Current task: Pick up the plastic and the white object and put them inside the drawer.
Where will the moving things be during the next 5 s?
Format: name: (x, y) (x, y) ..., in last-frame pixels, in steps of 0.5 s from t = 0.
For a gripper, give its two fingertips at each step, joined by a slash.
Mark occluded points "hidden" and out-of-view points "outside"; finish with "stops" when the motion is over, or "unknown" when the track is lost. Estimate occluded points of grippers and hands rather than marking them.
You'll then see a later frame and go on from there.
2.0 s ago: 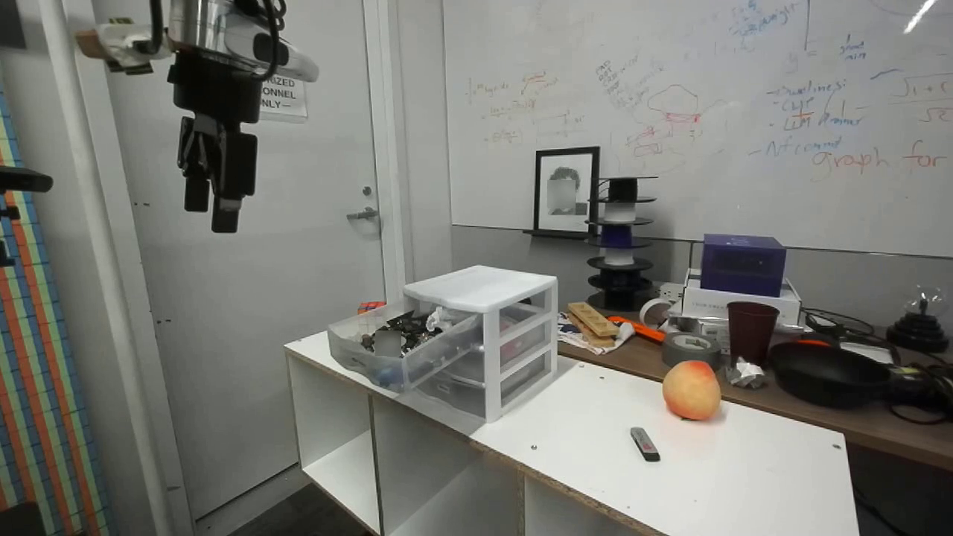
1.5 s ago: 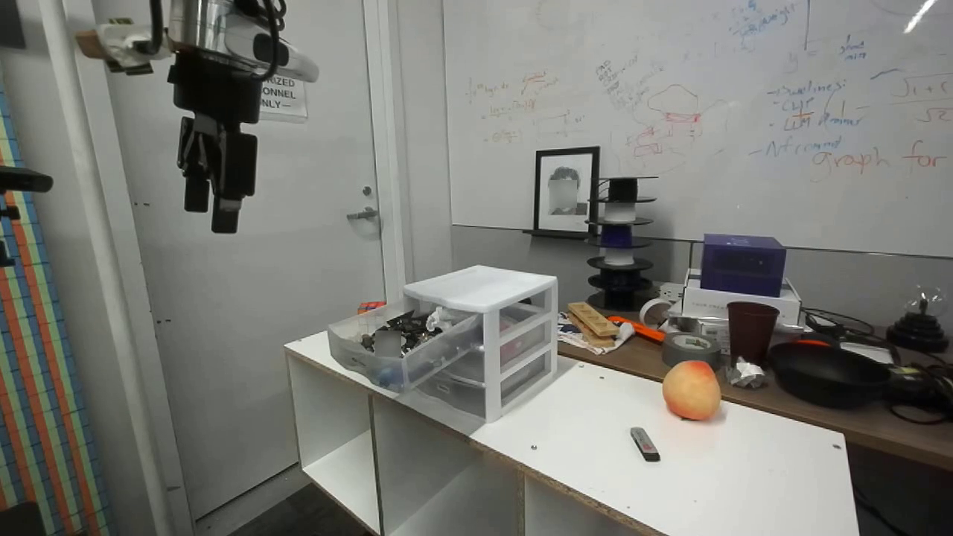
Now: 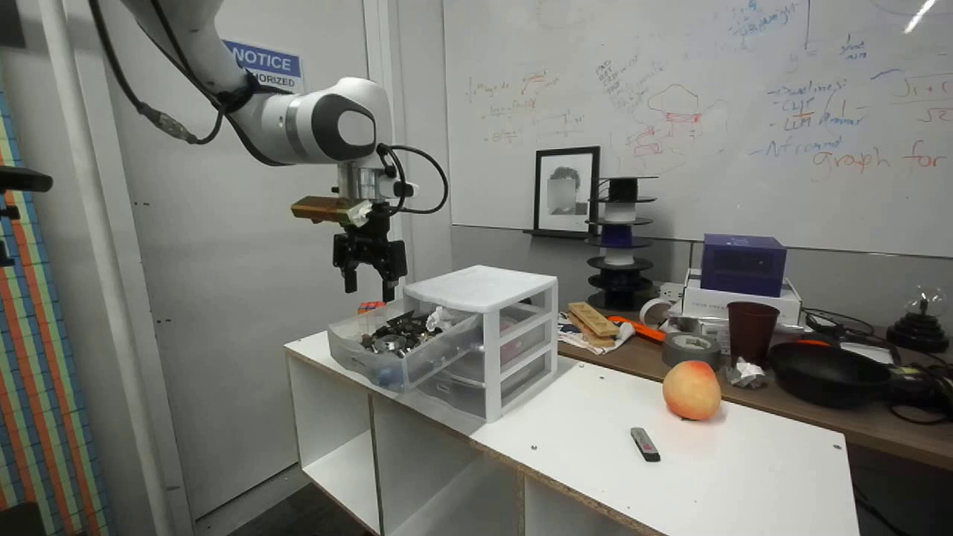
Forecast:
clear plastic wrapper: hidden hidden hidden hidden hidden hidden hidden hidden (352, 284) (349, 224) (376, 212)
gripper: (387, 300)/(352, 293) (385, 334)/(352, 323) (392, 355)/(361, 344) (377, 345)/(348, 343) (390, 344)/(364, 348) (399, 354)/(375, 358) (388, 362)/(379, 363) (379, 357)/(378, 357) (345, 293)/(343, 293) (336, 230)/(335, 230) (378, 219)/(377, 218)

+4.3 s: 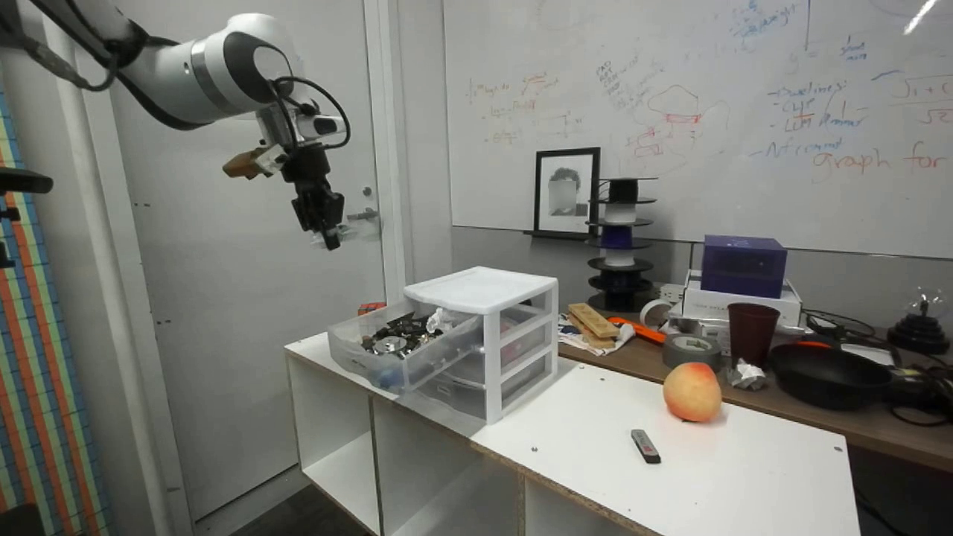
clear plastic wrapper: (343, 234) (361, 203) (412, 241) (402, 307) (406, 326) (408, 333) stops
gripper: (335, 247)/(333, 247) (352, 215)/(352, 215) (407, 258)/(406, 257) (395, 321)/(394, 320) (400, 323)/(395, 319) (427, 275)/(404, 264) (508, 229)/(471, 216) (585, 245)/(558, 212) (614, 301)/(610, 262) (591, 327)/(616, 294) (585, 363)/(621, 331)

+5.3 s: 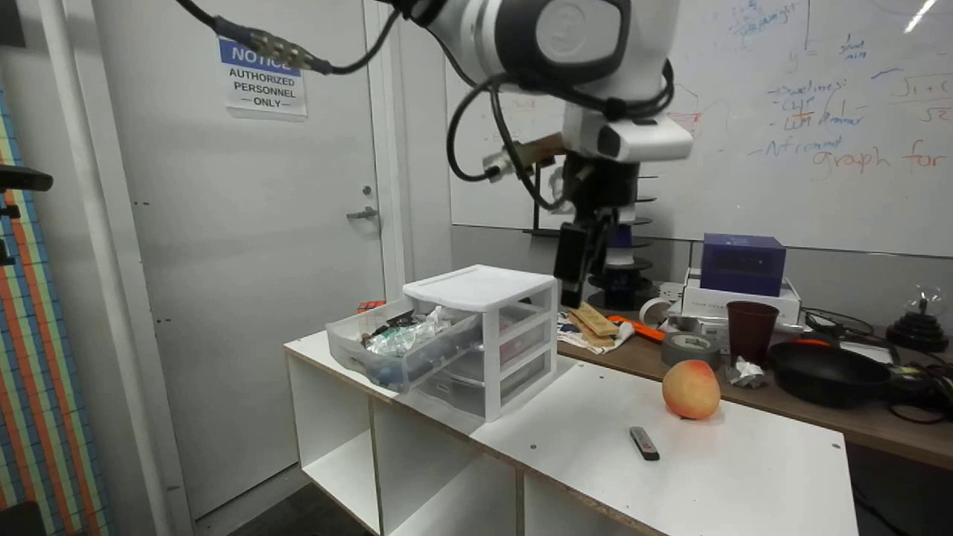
gripper: (573, 311)/(594, 281) (500, 184)/(508, 166) (519, 142)/(526, 120) (577, 201)/(595, 170) (575, 202)/(593, 171) (608, 248)/(643, 212) (601, 337)/(659, 318) (650, 378)/(718, 363) (625, 387)/(682, 374) (626, 410)/(686, 402) (621, 435)/(682, 433)

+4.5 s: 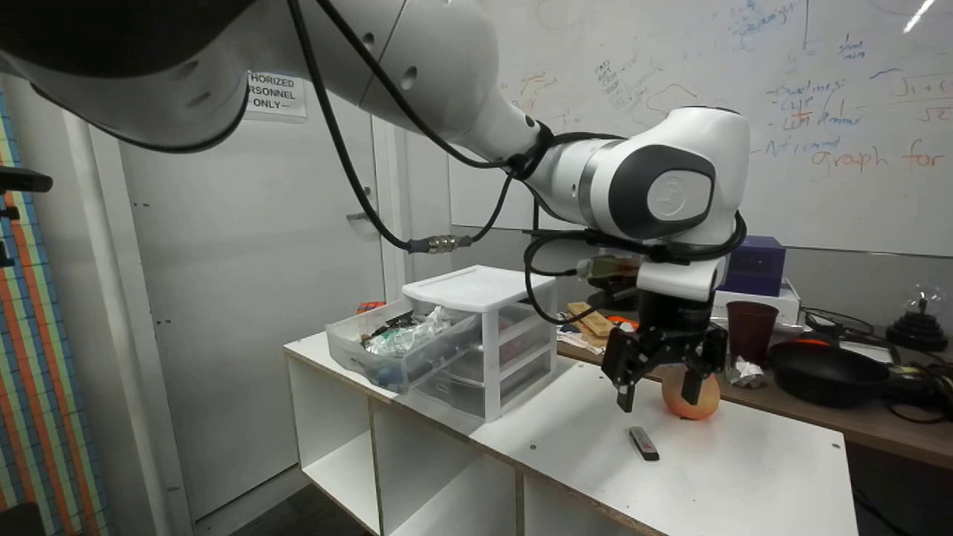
small grey and black stick: (645, 444) (645, 444) (649, 443) (653, 442) (669, 392) (661, 321) (587, 287) (497, 296) (429, 319) (415, 321) (413, 325)
gripper: (627, 412)/(687, 405) (620, 436)/(681, 434) (629, 452)/(670, 449) (646, 448)/(659, 446) (669, 424)/(682, 422) (661, 315)/(674, 312) (584, 287)/(594, 285) (496, 298)/(504, 296) (427, 321)/(433, 317) (412, 325)/(416, 319) (405, 322)/(415, 303)

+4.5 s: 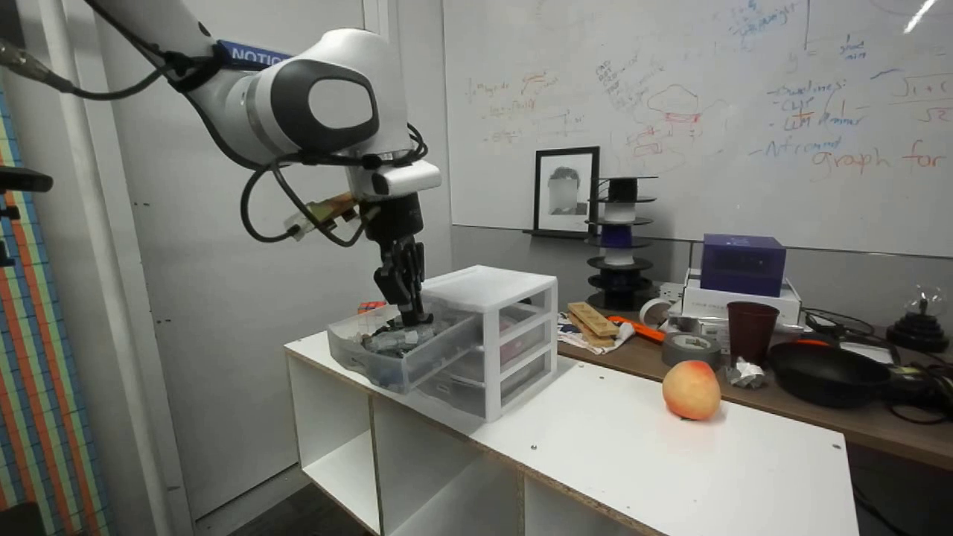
clear plastic wrapper: (408, 333) (408, 333) (408, 333) (408, 333) (408, 333) (408, 333) (408, 333) (408, 333) (416, 330) (427, 325) hidden
small grey and black stick: (414, 322) (413, 325) (413, 329) (412, 332) (412, 332) hidden (412, 332) (412, 332) (421, 328) (433, 323) hidden
translucent plastic drawer: (407, 342) (407, 342) (407, 342) (407, 342) (407, 342) (407, 342) (407, 342) (407, 342) (417, 338) (451, 322) (475, 310)
gripper: (412, 325)/(416, 319) (404, 321)/(416, 300) (384, 268)/(401, 248) (353, 254)/(355, 250) (393, 330)/(359, 328) (406, 387)/(361, 381) (382, 401)/(339, 392) (346, 404)/(328, 394) (338, 374)/(335, 371) (383, 343)/(379, 340) (429, 326)/(426, 324)

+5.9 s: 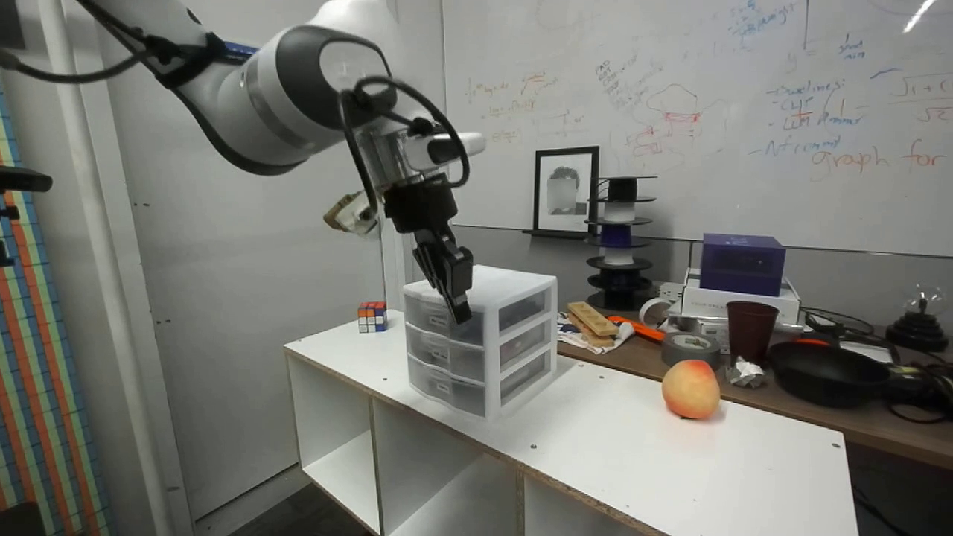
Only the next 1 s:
gripper: (464, 321)/(461, 319) (379, 249)/(377, 249) (346, 149)/(340, 150)

